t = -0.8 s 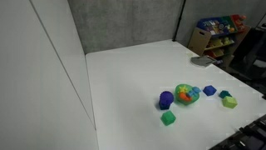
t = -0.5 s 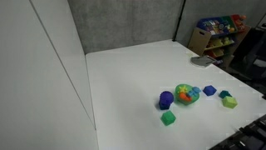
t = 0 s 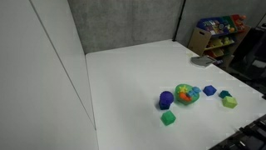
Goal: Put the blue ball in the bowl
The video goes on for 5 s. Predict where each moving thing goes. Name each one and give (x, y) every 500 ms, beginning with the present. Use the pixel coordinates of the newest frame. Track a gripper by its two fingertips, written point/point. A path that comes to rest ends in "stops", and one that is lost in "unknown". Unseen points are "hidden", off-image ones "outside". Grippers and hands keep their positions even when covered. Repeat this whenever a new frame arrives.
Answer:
dark blue spiky ball: (167, 98) (167, 98) (167, 98) (167, 98) (167, 98) (167, 98) (167, 98) (167, 98) (167, 98) (166, 96) (169, 88)
gripper: (263, 64)/(252, 76) (243, 61)/(229, 71) (213, 64)/(199, 73) (191, 69)/(178, 77) (184, 73)/(171, 80) (180, 79)/(168, 85) (176, 85)/(164, 91) (175, 90)/(163, 96) (174, 92)/(163, 98) (172, 93)/(162, 97) (172, 85)/(163, 89)

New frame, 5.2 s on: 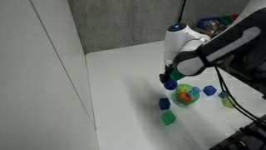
dark blue spiky ball: (170, 83) (180, 80) (185, 83) (188, 87) (189, 87) (186, 86) (182, 86) stops
gripper: (175, 80)/(166, 84) (185, 76)/(176, 80) (189, 80)/(180, 84) (193, 83)/(183, 87) (194, 84)/(184, 86) (195, 83)/(181, 85) (193, 80)/(180, 82) (193, 80)/(179, 82) (193, 74)/(179, 76) (205, 61)/(190, 65) (229, 47)/(212, 52)

